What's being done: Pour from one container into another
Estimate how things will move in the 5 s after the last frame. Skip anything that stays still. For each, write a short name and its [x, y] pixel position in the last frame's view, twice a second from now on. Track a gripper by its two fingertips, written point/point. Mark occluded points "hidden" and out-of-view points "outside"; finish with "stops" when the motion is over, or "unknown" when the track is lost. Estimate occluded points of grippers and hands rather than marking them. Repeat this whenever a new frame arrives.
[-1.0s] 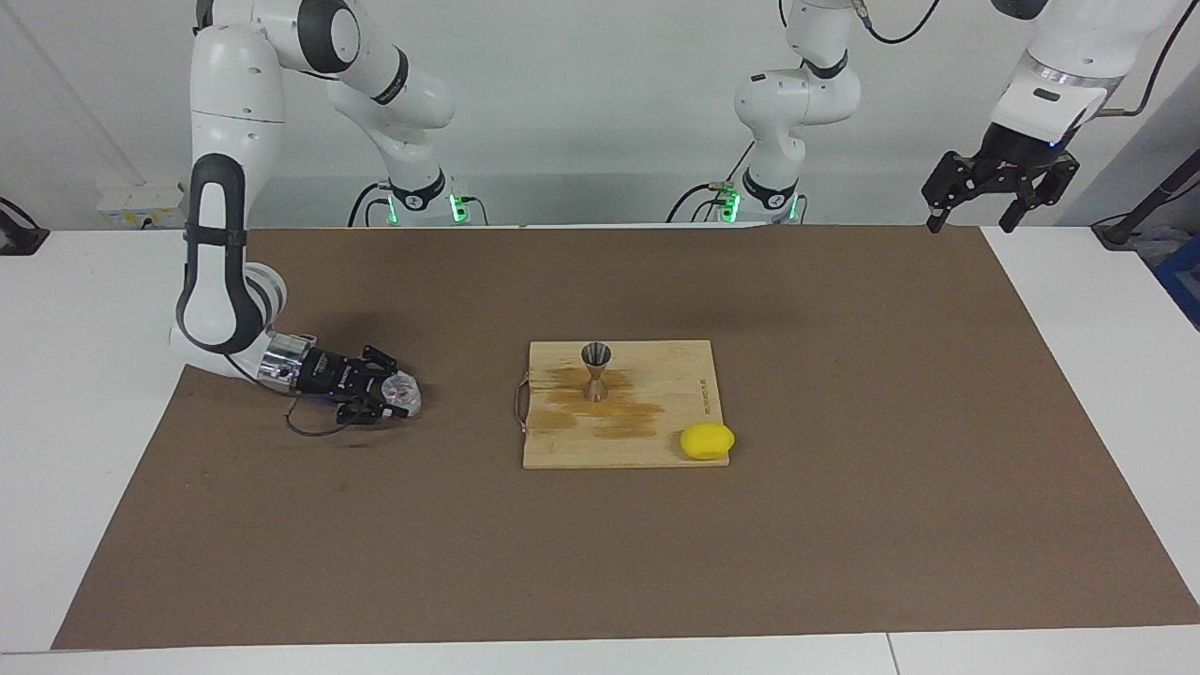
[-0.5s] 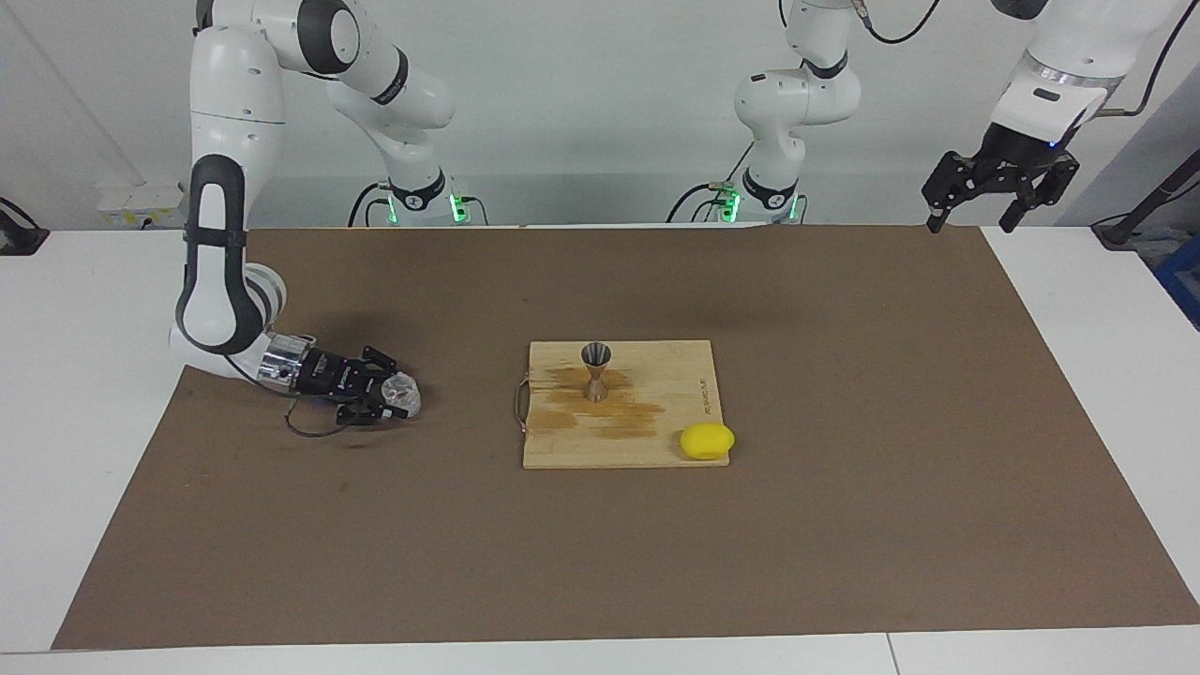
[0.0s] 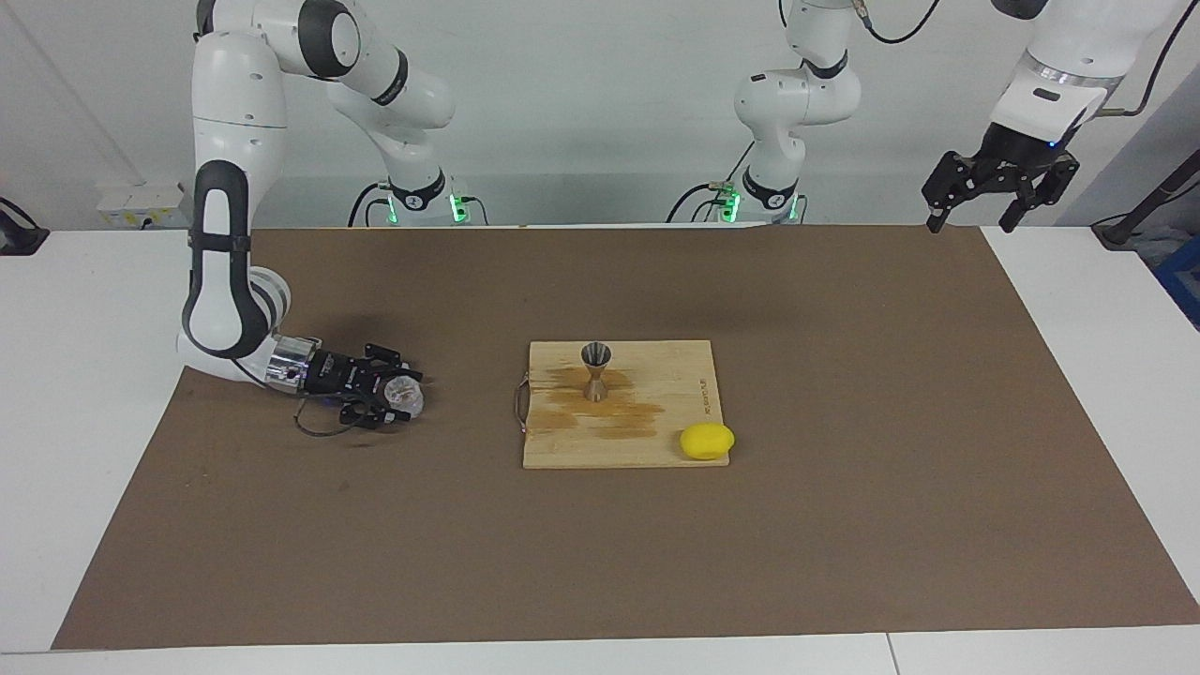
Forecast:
robot's right gripper: [422, 376]/[411, 417] [413, 367]/[403, 410] [385, 338]/[381, 379] [335, 321]/[344, 355] [312, 335]/[338, 361] [299, 332]/[347, 349] [272, 285]/[329, 300] [243, 250]/[306, 261] [249, 248]/[314, 257] stops

